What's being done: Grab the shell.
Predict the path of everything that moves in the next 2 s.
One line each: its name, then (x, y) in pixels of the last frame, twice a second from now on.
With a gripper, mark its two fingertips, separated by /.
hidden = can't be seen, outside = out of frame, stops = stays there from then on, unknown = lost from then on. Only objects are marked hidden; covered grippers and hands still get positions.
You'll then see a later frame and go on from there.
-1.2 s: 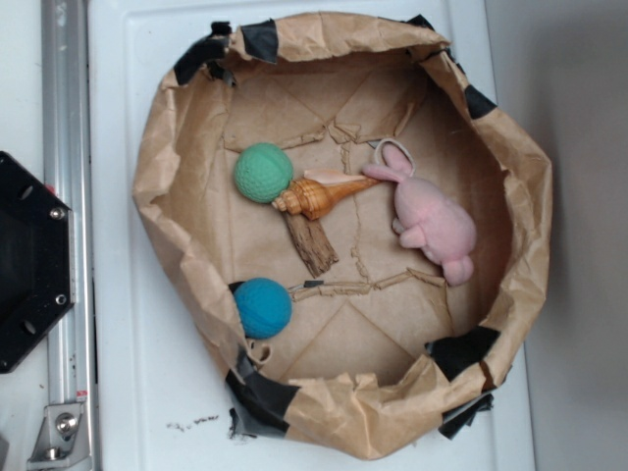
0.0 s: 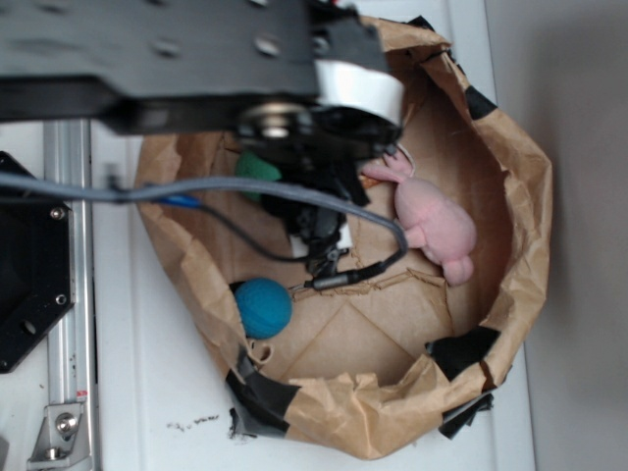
orange spiral shell: (320, 194) hidden hidden (362, 199) (365, 191)
blue ball: (262, 308) (271, 313) (274, 318) (268, 322) (269, 322)
pink plush bunny: (431, 218) (440, 232) (446, 239) stops
robot's right gripper: (306, 107)/(331, 209) (348, 172)/(356, 253) (359, 189)/(362, 251) (362, 166)/(366, 226) (366, 163)/(375, 238)

